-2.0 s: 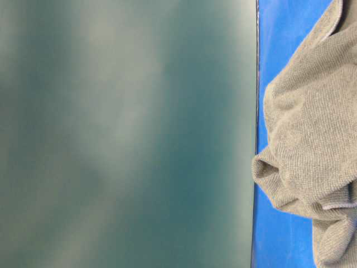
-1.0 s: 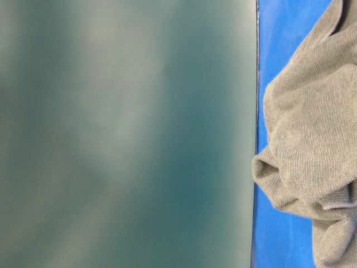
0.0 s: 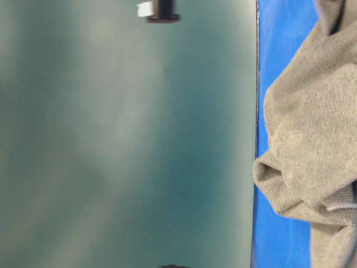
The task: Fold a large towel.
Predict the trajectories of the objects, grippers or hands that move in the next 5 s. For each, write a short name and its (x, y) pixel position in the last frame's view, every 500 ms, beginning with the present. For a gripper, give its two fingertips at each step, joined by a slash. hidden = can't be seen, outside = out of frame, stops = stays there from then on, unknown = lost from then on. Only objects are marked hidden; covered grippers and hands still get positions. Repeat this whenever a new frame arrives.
large beige towel: (319, 138) (263, 140) (185, 130) (118, 124) (143, 145) (193, 137) (240, 134) (288, 131) (329, 133) (333, 134) (335, 134)
right gripper: outside (143, 6)/(148, 3) (22, 5)/(27, 3) outside outside outside outside outside outside outside outside

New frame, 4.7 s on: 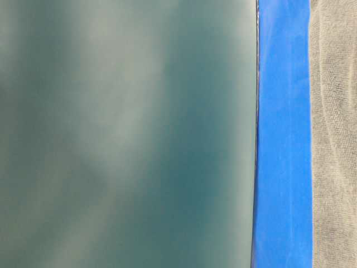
large beige towel: (335, 134) (335, 134) (335, 134) (335, 134) (335, 134) (284, 134) (225, 136) (186, 148) (189, 111) (161, 25) (141, 28)

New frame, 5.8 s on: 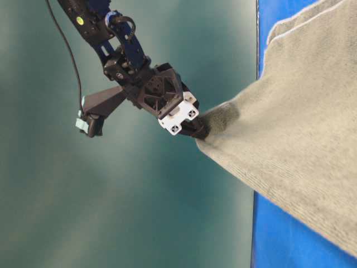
large beige towel: (306, 126) (312, 118) (316, 116) (316, 116) (316, 116) (316, 116) (311, 115) (293, 117) (291, 119) (315, 121) (338, 123)
left gripper: outside outside (172, 262)/(177, 264) (153, 210)/(158, 211) (201, 169)/(206, 172) (264, 163)/(267, 166) (260, 161)/(263, 164) (217, 167)/(220, 171) (201, 175)/(205, 179) outside outside
right gripper: (203, 138)/(207, 133) (200, 133)/(204, 131) (156, 75)/(160, 72) (165, 41)/(169, 38) (214, 45)/(218, 42) (276, 56)/(279, 51) (266, 53)/(269, 49) (230, 49)/(233, 45) (208, 45)/(211, 41) outside outside

